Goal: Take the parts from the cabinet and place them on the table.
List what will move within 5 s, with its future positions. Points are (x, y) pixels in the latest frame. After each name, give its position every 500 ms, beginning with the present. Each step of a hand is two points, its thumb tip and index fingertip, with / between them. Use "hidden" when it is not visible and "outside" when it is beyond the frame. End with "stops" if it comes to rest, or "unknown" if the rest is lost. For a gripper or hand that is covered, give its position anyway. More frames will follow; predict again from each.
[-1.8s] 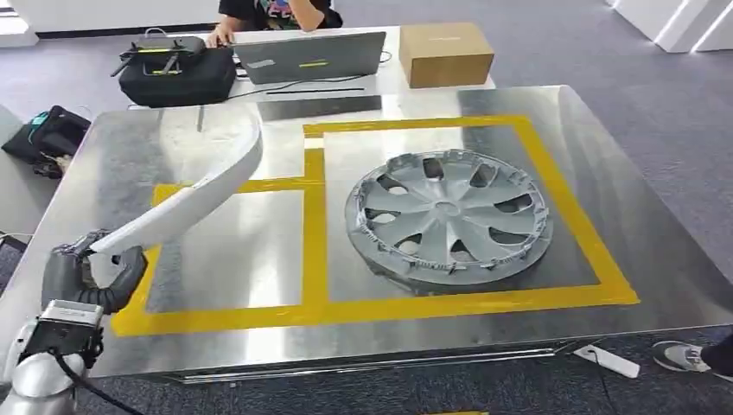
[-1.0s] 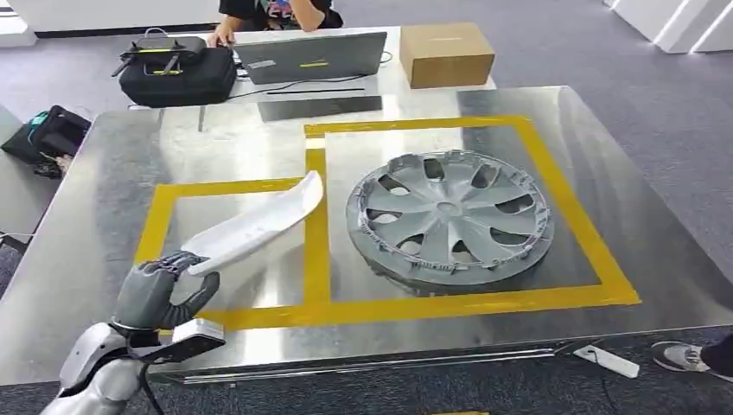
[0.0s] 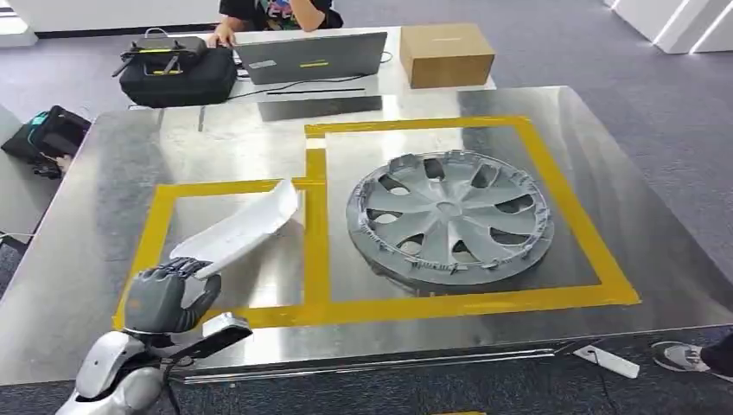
white curved plastic cover: (238, 232) (241, 232) (245, 233) (246, 236) (246, 236) (246, 236) (248, 235) (250, 233) (264, 212) (278, 191) (289, 172)
left robot hand: (215, 276)/(210, 263) (217, 277)/(212, 263) (223, 285)/(219, 258) (233, 304)/(211, 238) (224, 303)/(196, 233) (89, 331)/(149, 225) (45, 337)/(121, 224) (24, 336)/(97, 224) (23, 330)/(94, 221) stops
seated person's left-side hand: (237, 44)/(228, 47) (238, 44)/(229, 47) (238, 44)/(229, 47) (238, 44)/(229, 47) (238, 44)/(229, 47) (238, 44)/(229, 47) (240, 44)/(231, 48) (242, 45)/(233, 48) (247, 35)/(239, 39) (254, 26)/(246, 29) (261, 17)/(253, 21)

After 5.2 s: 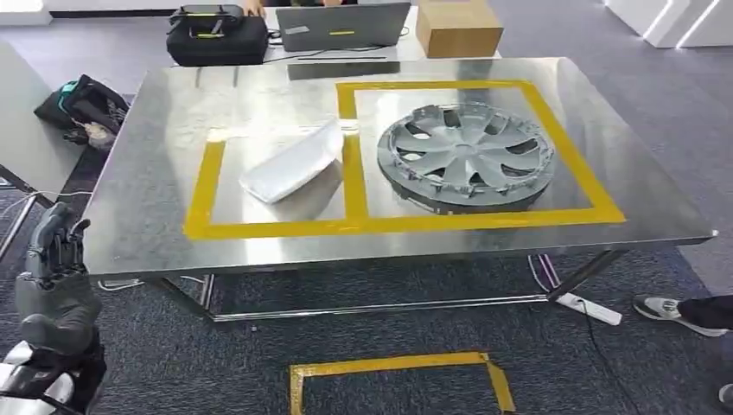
white curved plastic cover: (293, 164) (258, 162) (234, 155) (160, 167) (108, 179) (19, 211) hidden hidden hidden hidden hidden
left robot hand: (23, 326)/(88, 222) (21, 328)/(84, 225) (13, 336)/(88, 226) (0, 345)/(64, 225) (87, 315)/(140, 244) (153, 315)/(180, 277) (183, 373)/(203, 347) (178, 413)/(197, 390) (204, 413)/(222, 392) (213, 413)/(232, 394) (229, 413)/(248, 397)
seated person's left-side hand: (265, 14)/(257, 17) (230, 22)/(222, 25) (180, 20)/(171, 23) (89, 38)/(79, 41) outside outside outside outside outside outside outside
standing person's left-side hand: outside outside outside (699, 119)/(695, 118) (621, 87)/(617, 87) (541, 55)/(537, 55) (468, 47)/(463, 47) (415, 28)/(410, 28) (354, 23)/(349, 23) (265, 26)/(259, 26) (181, 33)/(175, 33)
standing person's right-side hand: outside outside outside outside outside outside (633, 66)/(644, 69) (566, 37)/(575, 39) (486, 29)/(496, 32) (395, 25)/(405, 28) (312, 25)/(321, 28)

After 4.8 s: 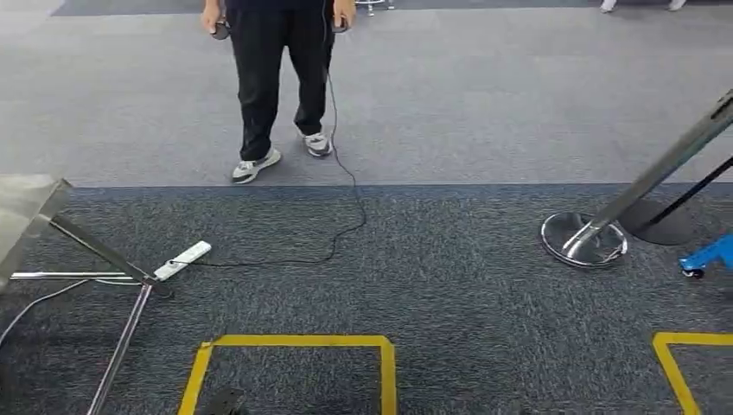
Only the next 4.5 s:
left robot hand: (223, 413)/(243, 394) (237, 413)/(257, 400) (237, 413)/(257, 400) (228, 413)/(247, 402) (227, 413)/(246, 396) (228, 413)/(248, 393) (231, 413)/(251, 397) (233, 413)/(252, 398) outside outside
standing person's left-side hand: (213, 31)/(207, 31) (134, 37)/(127, 37) (25, 63)/(21, 65) outside outside outside outside outside outside outside
standing person's right-side hand: (339, 26)/(348, 29) (270, 24)/(279, 26) (176, 38)/(185, 40) (96, 49)/(105, 49) outside outside outside outside outside outside

